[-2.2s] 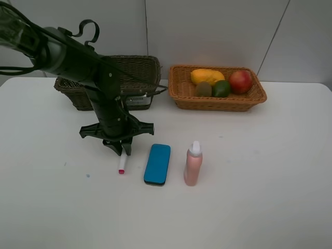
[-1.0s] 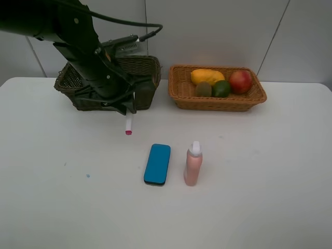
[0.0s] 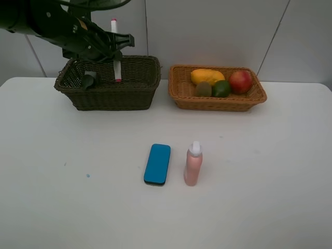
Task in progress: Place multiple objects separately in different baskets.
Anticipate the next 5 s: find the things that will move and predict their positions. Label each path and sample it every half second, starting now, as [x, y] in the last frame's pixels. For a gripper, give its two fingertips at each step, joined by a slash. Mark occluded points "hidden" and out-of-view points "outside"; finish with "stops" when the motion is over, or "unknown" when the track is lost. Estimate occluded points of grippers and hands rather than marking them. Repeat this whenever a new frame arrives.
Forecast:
white marker with red ends: [116, 50] [119, 52] [123, 51] [125, 60] [129, 85] [129, 84] [129, 83] [129, 83] hidden hidden hidden
black robot gripper: [113, 61]/[120, 59] [116, 66]/[124, 64] [121, 68]/[129, 65] [120, 72]/[131, 68] [114, 74]/[136, 67] [113, 73]/[136, 67] [114, 71]/[138, 65] [119, 70]/[147, 67] [134, 93]/[165, 90] [139, 118]/[173, 115] [139, 132]/[173, 129]

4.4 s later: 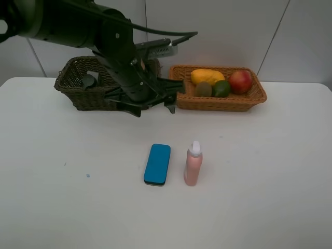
black robot gripper: [139, 117]/[173, 114] [139, 130]/[173, 127] [140, 143]/[174, 140] [141, 153]/[175, 151] [140, 159]/[173, 158] [140, 160]/[173, 159] [138, 163]/[171, 163] [138, 163]/[171, 162] [139, 163]/[172, 162] [142, 163]/[169, 162] [144, 163]/[167, 162]

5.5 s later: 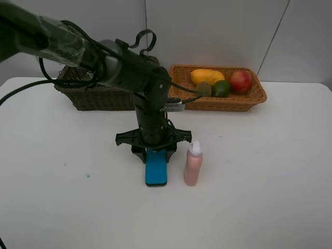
blue whiteboard eraser: [156, 165] [156, 165] [158, 161] [160, 141] [158, 109] [149, 76] [128, 56] [121, 56] [122, 61] [123, 65] [117, 84]
black robot gripper: [145, 163]/[168, 162] [145, 163]/[168, 162] [146, 158]/[169, 158] [148, 139]/[172, 137] [146, 106]/[169, 103] [138, 71]/[159, 67] [119, 52]/[138, 49] [112, 54]/[130, 51] [113, 61]/[131, 57] [114, 66]/[132, 62] [108, 63]/[136, 61]

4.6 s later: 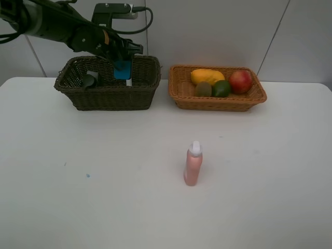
blue whiteboard eraser: [123, 65] [117, 84] stops
black robot gripper: [114, 66]/[132, 62] [108, 63]/[136, 60] [109, 60]/[137, 58] [121, 58]/[154, 59] [143, 74]/[179, 74] [168, 104]/[208, 101] [169, 128]/[208, 126] [170, 152]/[209, 150] [171, 168]/[208, 168] [168, 173]/[205, 173] [170, 172]/[207, 172]

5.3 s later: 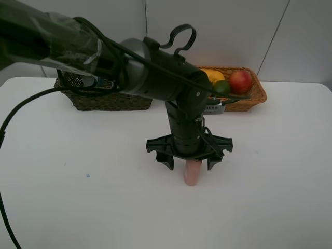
pink bottle with white cap: [193, 164] [193, 164] [193, 164] [193, 165] [193, 165] [192, 154] [191, 139] [172, 96] [151, 52] [140, 48] [134, 57]
black robot gripper: [172, 170]/[209, 170] [172, 170]/[208, 171] [175, 166]/[210, 167] [184, 164]/[204, 165] [186, 164]/[202, 164] [184, 153]/[201, 153] [183, 139]/[201, 138] [163, 96]/[182, 93] [143, 53]/[160, 49] [132, 49]/[149, 46] [127, 58]/[142, 55]

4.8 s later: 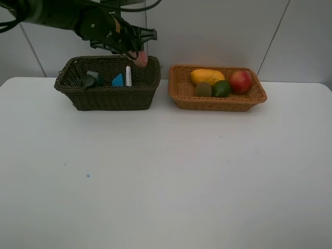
blue whiteboard eraser: [118, 86] [118, 86] [113, 86] [109, 87] stops
pink bottle with white cap: [134, 53] [132, 63] [125, 73] [119, 79] stops
black robot gripper: [127, 55]/[143, 52] [125, 65]/[141, 61] [121, 66]/[142, 63] [117, 65]/[144, 63] [114, 61]/[143, 59] [100, 53]/[135, 51] [77, 54]/[109, 48] [54, 62]/[76, 49] outside outside outside

